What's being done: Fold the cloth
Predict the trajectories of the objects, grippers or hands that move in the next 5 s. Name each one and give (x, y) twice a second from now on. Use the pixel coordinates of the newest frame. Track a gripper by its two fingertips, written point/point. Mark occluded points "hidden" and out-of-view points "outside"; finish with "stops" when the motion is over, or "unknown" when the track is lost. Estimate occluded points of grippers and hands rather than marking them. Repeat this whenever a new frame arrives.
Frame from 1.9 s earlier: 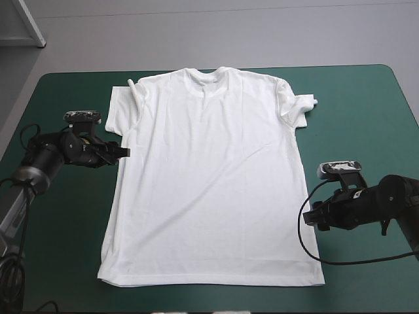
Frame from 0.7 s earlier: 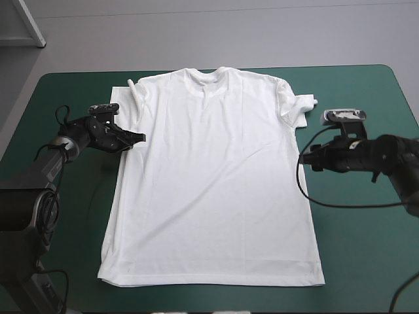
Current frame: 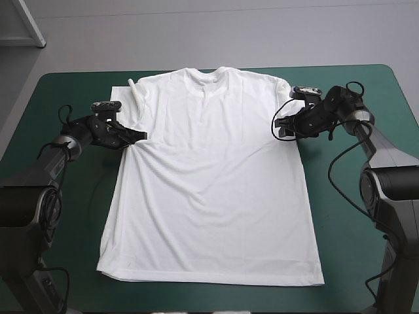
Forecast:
white t-shirt: (211, 177) (210, 177) (201, 119) (196, 73) (198, 69) (202, 89) (205, 109) (208, 147) (209, 161) (209, 171) (209, 175)
left gripper: (137, 140)/(131, 145) (137, 140)/(131, 145) (110, 63)/(101, 61) (98, 18)/(90, 15) (104, 34)/(96, 33) (114, 79)/(106, 81) (124, 124)/(116, 129) (127, 181)/(119, 187) (126, 182)/(118, 193) (125, 177)/(118, 194) (123, 175)/(116, 194)
right gripper: (278, 123)/(282, 137) (278, 126)/(283, 135) (289, 55)/(297, 57) (301, 11)/(309, 10) (303, 23)/(311, 24) (297, 63)/(306, 67) (291, 104)/(300, 110) (296, 167)/(308, 176) (299, 176)/(309, 189) (301, 178)/(308, 196) (301, 178)/(308, 198)

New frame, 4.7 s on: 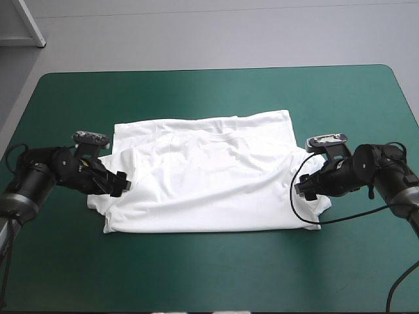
left gripper: (125, 175)/(118, 195) (121, 175)/(114, 193) (118, 175)/(111, 191) (115, 176)/(108, 188) (112, 172)/(105, 177) (126, 167)/(119, 172) (152, 174)/(145, 182) (163, 173)/(157, 190) (155, 155)/(147, 176) (131, 147)/(120, 172) (123, 147)/(113, 175)
right gripper: (302, 179)/(308, 199) (300, 177)/(307, 198) (299, 176)/(306, 197) (298, 175)/(305, 197) (299, 174)/(306, 196) (299, 170)/(307, 192) (300, 168)/(308, 189) (304, 168)/(313, 190) (318, 162)/(326, 183) (318, 160)/(324, 177) (313, 166)/(320, 183)

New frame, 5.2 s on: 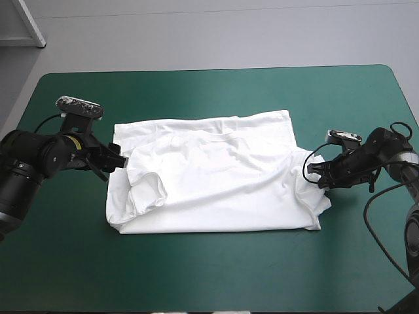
white t-shirt: (212, 175) (211, 175) (210, 175) (209, 175) (209, 175) (209, 175) (210, 175) (210, 175) (210, 173) (209, 167) (207, 160)
left gripper: (120, 147)/(110, 175) (120, 147)/(110, 175) (120, 147)/(110, 175) (120, 146)/(110, 175) (111, 154)/(101, 179) (125, 184)/(116, 206) (138, 211)/(129, 229) (140, 217)/(130, 228) (137, 218)/(130, 226) (135, 205)/(128, 212) (134, 192)/(126, 198)
right gripper: (312, 169)/(320, 186) (301, 169)/(310, 180) (281, 175)/(292, 179) (262, 188)/(274, 192) (281, 193)/(294, 212) (296, 212)/(309, 232) (307, 224)/(321, 245) (298, 209)/(309, 230) (286, 209)/(293, 224) (281, 191)/(290, 202) (276, 173)/(286, 180)

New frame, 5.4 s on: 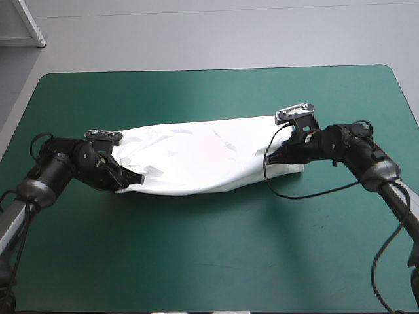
white t-shirt: (206, 155) (206, 142) (201, 138) (200, 137) (200, 137) (200, 137) (200, 137) (200, 137) (196, 136) (194, 136) (182, 137)
left gripper: (132, 181)/(124, 187) (135, 136)/(128, 143) (140, 119)/(129, 129) (141, 105)/(135, 121) (173, 108)/(163, 119) (203, 131)/(194, 139) (210, 137)/(202, 144) (210, 138)/(203, 144) stops
right gripper: (272, 158)/(283, 162) (261, 115)/(270, 117) (254, 103)/(259, 116) (262, 92)/(268, 109) (299, 96)/(307, 111) (316, 98)/(326, 114) (295, 114)/(307, 129) (277, 126)/(295, 139) (263, 127)/(269, 141) (260, 119)/(263, 133) (238, 102)/(239, 115)

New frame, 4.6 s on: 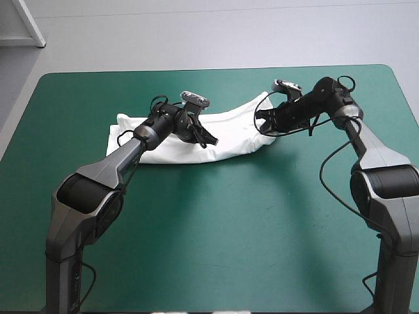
white t-shirt: (194, 135) (180, 137) (166, 139) (151, 142) (142, 146) (141, 147) (140, 148) (139, 148) (143, 147) (191, 134) (280, 114)
left gripper: (210, 139)/(203, 146) (209, 141)/(202, 147) (165, 140)/(158, 147) (129, 155)/(122, 163) (119, 170)/(110, 180) stops
right gripper: (260, 118)/(263, 132) (234, 100)/(236, 112) (194, 111)/(200, 118) (149, 131)/(157, 136) (112, 143)/(120, 147) (167, 114)/(178, 118) (179, 116)/(191, 122) (168, 133)/(177, 142) (163, 146)/(171, 157) (213, 121)/(223, 129) (303, 103)/(315, 113)

